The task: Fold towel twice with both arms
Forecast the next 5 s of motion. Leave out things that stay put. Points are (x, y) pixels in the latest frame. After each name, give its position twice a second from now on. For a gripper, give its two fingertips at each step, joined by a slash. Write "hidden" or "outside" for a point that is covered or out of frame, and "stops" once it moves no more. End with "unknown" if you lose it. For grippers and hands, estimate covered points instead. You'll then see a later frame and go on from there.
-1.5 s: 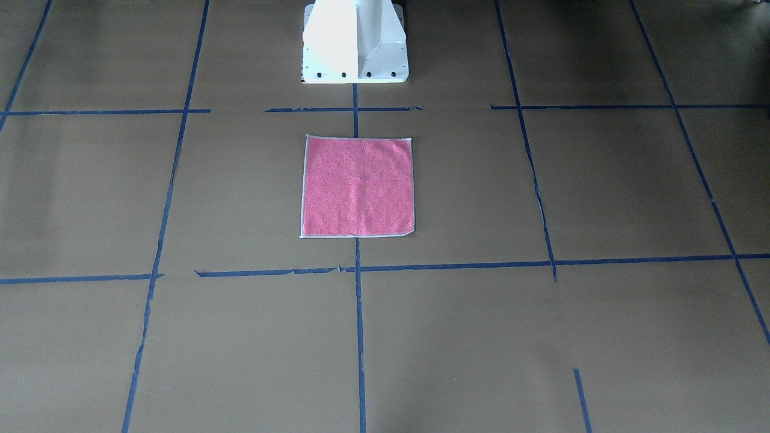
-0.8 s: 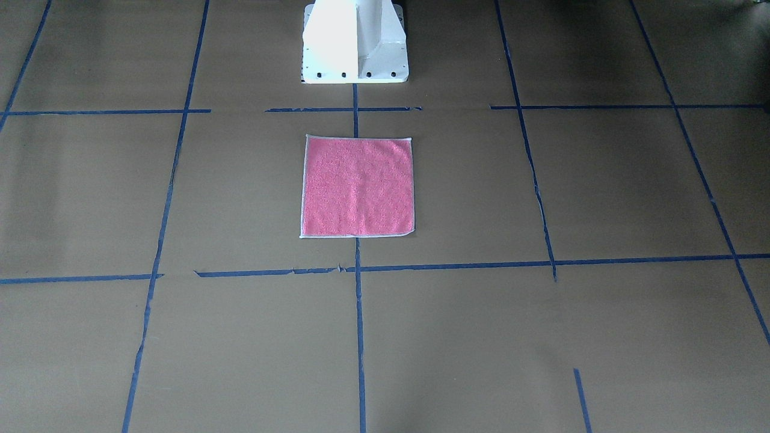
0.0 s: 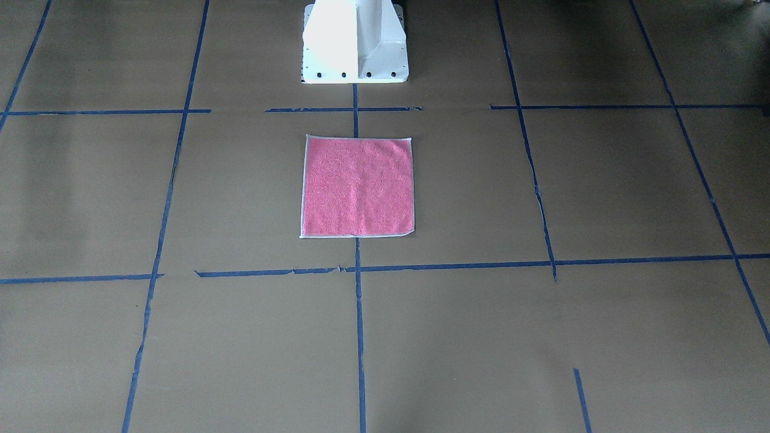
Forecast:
robot's left gripper: outside/(767, 113) outside/(754, 116) (729, 142)/(690, 134) (664, 156)/(628, 152) (607, 164)/(570, 167) (529, 165)/(493, 175) (503, 160)/(468, 170) (500, 159)/(464, 169) stops
robot's right gripper: outside (5, 179)/outside (118, 162)/(70, 171) (239, 138)/(196, 141) (311, 124)/(274, 122) (320, 135)/(289, 129) (324, 140)/(296, 132) (324, 139)/(300, 132) (322, 143)/(300, 136) stops

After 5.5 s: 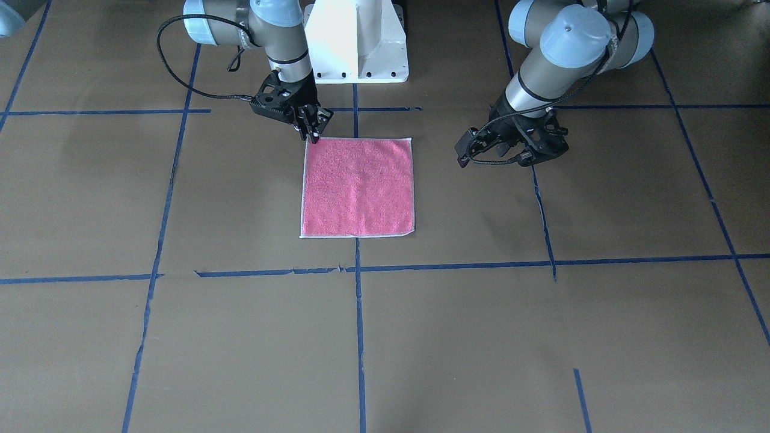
robot's left gripper: (497, 155)/(461, 165) (468, 151)/(435, 164) (434, 133)/(405, 148) (423, 127)/(394, 141) (419, 131)/(392, 144) (418, 135)/(392, 147) (411, 138)/(387, 150) (409, 140)/(389, 149) (410, 139)/(390, 149) (408, 139)/(392, 148) (402, 142)/(397, 144)

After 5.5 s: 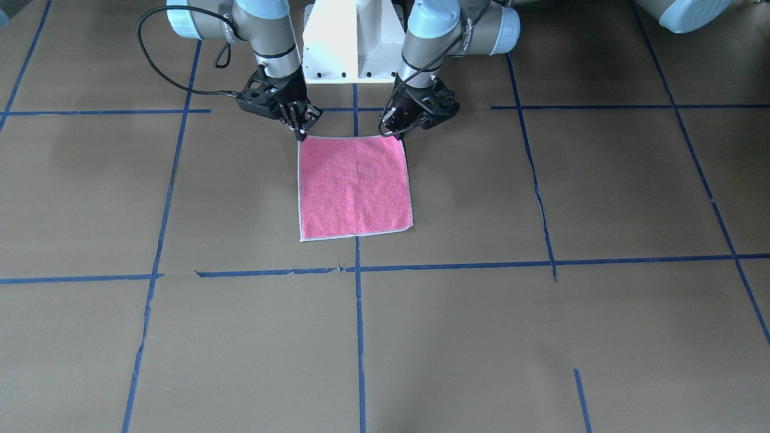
pink and gray towel: (354, 186) (349, 180) (350, 192) (353, 207) (354, 209) stops
robot's left gripper: (397, 139)/(397, 139) (390, 126)/(390, 126) (401, 157)/(400, 157) (410, 187)/(410, 187) (409, 202)/(409, 202) (416, 221)/(411, 225) (422, 203)/(398, 219) (415, 186)/(397, 206) (408, 177)/(391, 198) stops
robot's right gripper: (303, 139)/(303, 139) (297, 129)/(297, 129) (294, 159)/(293, 159) (301, 199)/(301, 199) (302, 217)/(302, 217) (305, 226)/(302, 224) (311, 229)/(288, 216) (295, 230)/(260, 212) (289, 230)/(254, 212) stops

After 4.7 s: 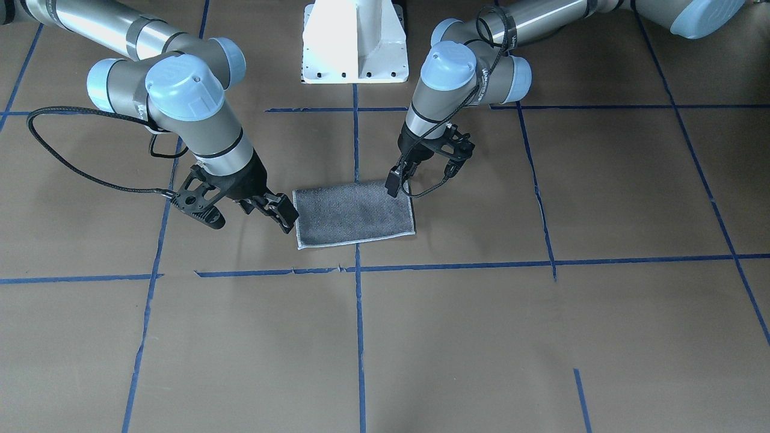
pink and gray towel: (355, 213) (356, 212) (357, 211) (359, 210) (349, 212) (340, 212) (331, 211) (322, 210) stops
robot's left gripper: (408, 177)/(392, 196) (410, 179)/(397, 196) (401, 187)/(401, 187) (408, 185)/(408, 186) (393, 193)/(393, 193) (341, 192)/(341, 193) (297, 189)/(296, 189) (309, 174)/(279, 177) (360, 167)/(319, 165) (469, 193)/(428, 188) (602, 222)/(557, 212)
robot's right gripper: (289, 230)/(253, 212) (289, 230)/(253, 212) (288, 230)/(252, 212) (284, 228)/(248, 210) (241, 224)/(206, 206) (216, 229)/(183, 208) (210, 228)/(178, 208) (209, 226)/(176, 206) (171, 227)/(135, 210) (99, 232)/(56, 223) (30, 232)/outside

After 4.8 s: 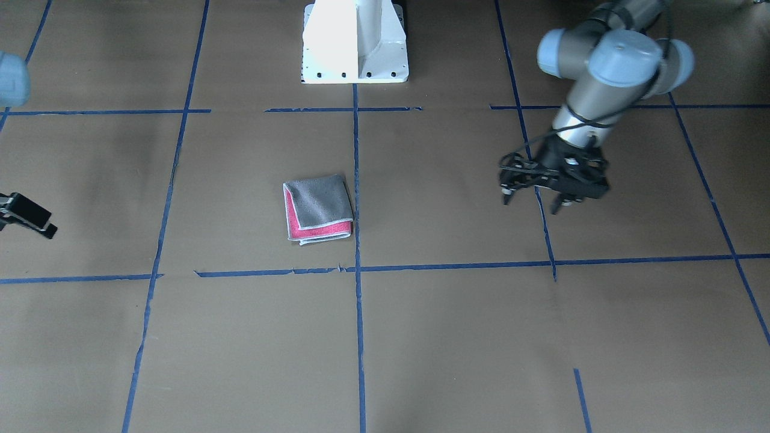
robot's left gripper: (553, 213)/(509, 204) (701, 220)/(654, 205) outside outside outside outside outside outside outside outside outside
robot's right gripper: (53, 234)/(7, 227) outside outside outside outside outside outside outside outside outside outside

